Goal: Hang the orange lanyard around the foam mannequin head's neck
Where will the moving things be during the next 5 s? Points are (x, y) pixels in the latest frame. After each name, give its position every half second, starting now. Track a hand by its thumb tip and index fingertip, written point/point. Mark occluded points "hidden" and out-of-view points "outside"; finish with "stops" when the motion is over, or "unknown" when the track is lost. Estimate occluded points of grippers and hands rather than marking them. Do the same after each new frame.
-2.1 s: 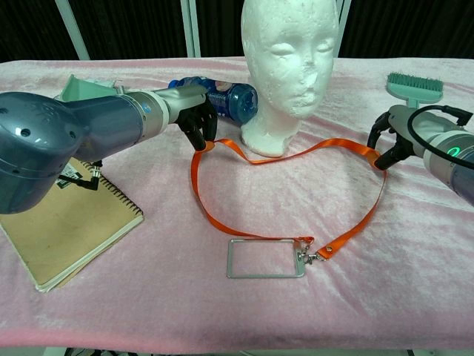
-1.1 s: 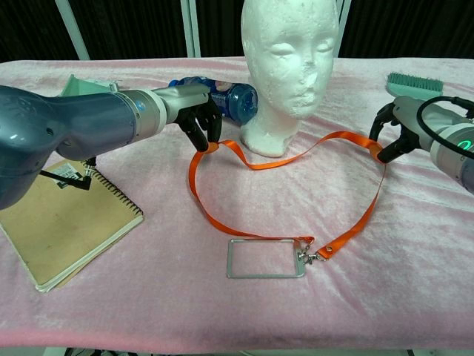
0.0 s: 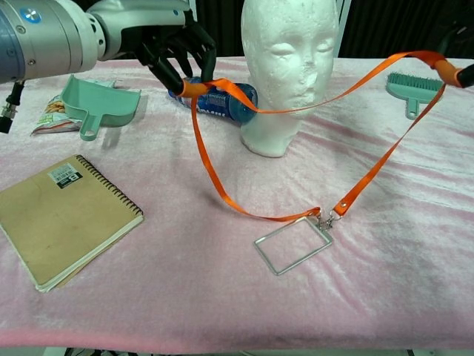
orange lanyard with badge holder: (311, 158) (332, 96) (324, 86) (317, 79) (311, 69) (303, 66) (294, 69) (288, 77) (293, 106) (288, 119) (288, 119)
left robot hand: (208, 88)/(207, 83) (218, 13)/(214, 6) outside outside outside outside outside (189, 14)/(183, 9) (207, 49)/(193, 17) (201, 28)/(183, 0) (157, 17)/(144, 0)
right robot hand: (437, 63)/(438, 57) outside outside outside outside outside outside outside (356, 3)/(363, 0) (365, 4)/(373, 0) outside

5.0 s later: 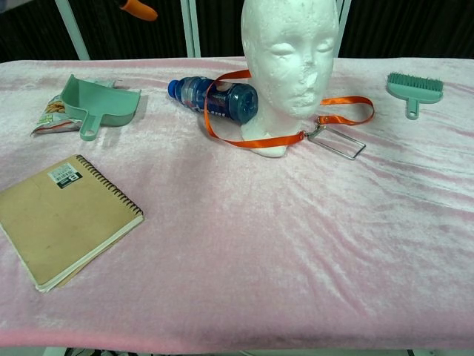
left robot hand: (157, 17)/(144, 0) (23, 33)/(15, 0) outside outside outside outside outside outside outside outside outside
right robot hand: outside outside outside (445, 123)/(420, 110) (413, 139)/(391, 131) (387, 146)/(368, 143) (372, 152)/(354, 151) (367, 154)/(351, 156) (366, 153)/(351, 160) (370, 156)/(355, 165) (373, 164)/(358, 174)

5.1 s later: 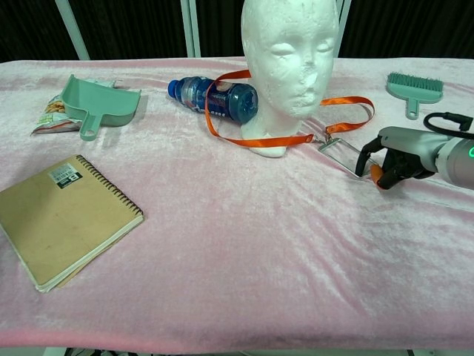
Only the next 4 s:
orange lanyard with badge holder: (293, 125) (298, 130) (302, 135) (303, 140) (302, 144) (303, 149) (306, 157) stops
right robot hand: (374, 165)/(358, 176) (382, 174)/(365, 185) (385, 186)/(368, 195) (379, 197)/(361, 209) (371, 208)/(353, 223) (370, 217)/(350, 234) (369, 236)/(348, 249) (370, 235)/(342, 224) outside

